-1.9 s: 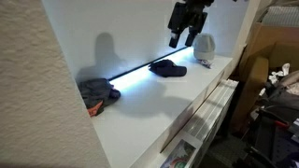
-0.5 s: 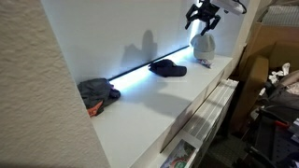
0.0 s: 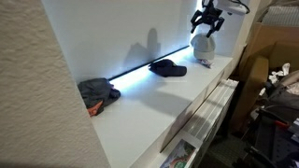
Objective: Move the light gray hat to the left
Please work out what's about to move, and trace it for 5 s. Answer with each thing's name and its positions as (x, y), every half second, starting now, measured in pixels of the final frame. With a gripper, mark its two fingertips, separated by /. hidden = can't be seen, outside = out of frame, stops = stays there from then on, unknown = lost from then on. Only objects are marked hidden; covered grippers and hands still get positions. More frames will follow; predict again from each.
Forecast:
gripper: (207, 37)/(193, 34) (226, 26)/(212, 28) (223, 20)/(209, 19) (226, 15)/(213, 14) (227, 16)/(215, 11) (228, 22)/(217, 17) (225, 23)/(214, 18) (218, 35)/(207, 31) (220, 33)/(210, 27) (218, 35)/(209, 30) (213, 38)/(205, 33)

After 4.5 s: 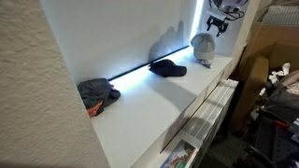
light gray cap: (204, 47) (204, 47) (204, 47) (205, 47) (207, 46) (206, 44) (192, 29) (184, 18) (168, 25) (160, 41) (156, 62)
blue and green can: hidden hidden hidden hidden (202, 49) (202, 49) (195, 50) (185, 56) stops
gripper: (217, 36)/(208, 31) (213, 38)/(205, 33) (213, 38)/(206, 33) (214, 38)/(208, 33) (213, 35)/(211, 34) (211, 34)/(210, 34) (195, 14)/(195, 14) (191, 1)/(191, 1) (171, 5)/(170, 5) (153, 29)/(152, 29) (152, 49)/(151, 49)

